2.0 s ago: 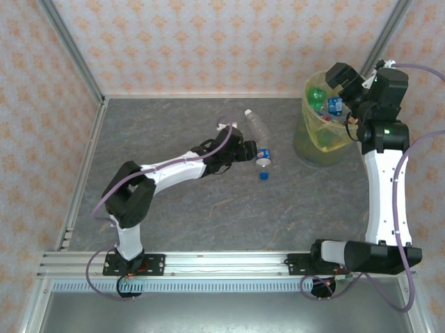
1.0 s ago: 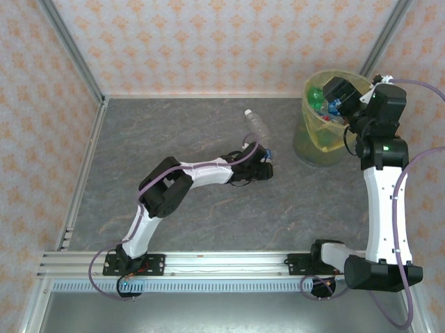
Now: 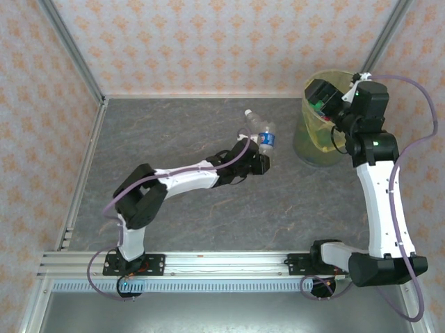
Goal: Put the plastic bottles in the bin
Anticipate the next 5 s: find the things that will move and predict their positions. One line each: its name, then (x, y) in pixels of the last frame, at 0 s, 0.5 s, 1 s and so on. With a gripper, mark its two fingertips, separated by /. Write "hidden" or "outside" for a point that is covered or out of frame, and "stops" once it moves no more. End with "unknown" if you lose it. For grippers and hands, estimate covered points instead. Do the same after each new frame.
Pepsi bottle with blue cap: (266, 141) (264, 115) (258, 111) (261, 109) (286, 98) (335, 81) (354, 75) (347, 78) (336, 93) stops
robot's left gripper: (261, 162)/(267, 161) (258, 137)/(264, 138) (251, 132)/(258, 134) (250, 132)/(259, 134) (234, 125)/(258, 131) (223, 130)/(246, 134) (214, 128)/(238, 132) (208, 128)/(232, 129) (206, 127)/(230, 128) (206, 129)/(230, 128) (226, 123)/(243, 119)
robot's right gripper: (312, 86)/(333, 102) (263, 91)/(286, 99) (248, 98)/(268, 103) (250, 106)/(261, 108) (277, 90)/(286, 96) (339, 73)/(344, 85) (358, 72)/(361, 84) (350, 69)/(355, 81) (346, 66)/(357, 89) (338, 58)/(352, 80) (329, 65)/(347, 85)

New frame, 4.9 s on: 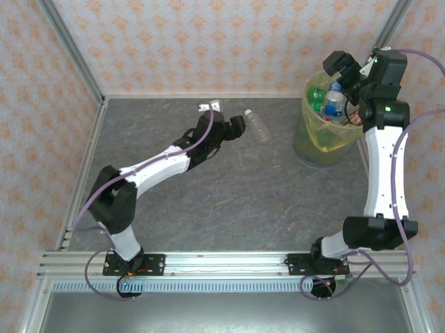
robot's left gripper: (222, 123)/(240, 119) (239, 125)/(256, 119) (244, 131)/(261, 123) (253, 133)/(267, 124) (259, 131)/(269, 124) (255, 135)/(267, 126) (244, 131)/(257, 121) (198, 116)/(212, 102) (162, 123)/(179, 109) (149, 132)/(168, 119) (149, 138)/(168, 125)
robot's right gripper: (329, 61)/(347, 81) (331, 73)/(349, 92) (328, 82)/(347, 101) (326, 86)/(344, 104) (328, 86)/(346, 104) (328, 90)/(346, 108) (313, 94)/(332, 110) (250, 100)/(274, 109) (233, 93)/(257, 100) (249, 102)/(269, 110) (243, 111)/(264, 117)

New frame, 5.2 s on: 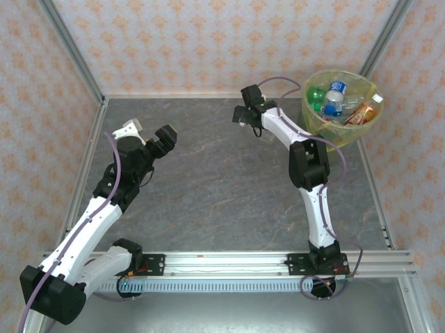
clear bottle with white cap: (259, 130) (248, 139) (245, 143) (242, 147) (241, 149) (241, 149) (241, 141) (280, 125) (330, 108) (349, 103) (349, 106)
robot's left gripper: (150, 140)/(169, 128) (150, 142)/(169, 130) (148, 142)/(167, 130) (149, 144)/(168, 132) (150, 145)/(169, 133) (151, 145)/(169, 133) (156, 145)/(175, 133) (167, 132)/(185, 123) (195, 125)/(214, 123) stops
robot's right gripper: (239, 118)/(260, 122) (233, 123)/(255, 125) (235, 146)/(256, 145) (235, 143)/(255, 145) (235, 139)/(250, 146) (236, 142)/(250, 148) (236, 137)/(248, 142) (258, 89)/(270, 97) (338, 75)/(348, 87) (363, 81)/(373, 93) (356, 80)/(374, 98)

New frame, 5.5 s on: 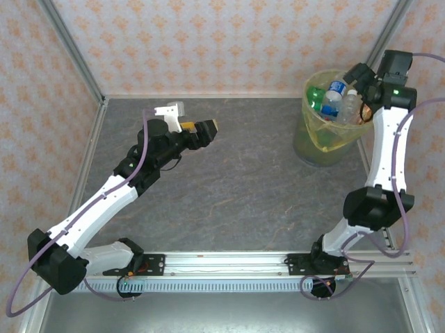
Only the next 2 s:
robot's left gripper: (192, 123)/(213, 121) (150, 133)/(174, 124) (122, 164)/(147, 153) (116, 168)/(140, 158) (120, 158)/(145, 150)
robot's right gripper: (353, 77)/(373, 97) (300, 101)/(323, 114) (282, 155)/(306, 159) (301, 163)/(326, 169) (299, 153)/(324, 158)

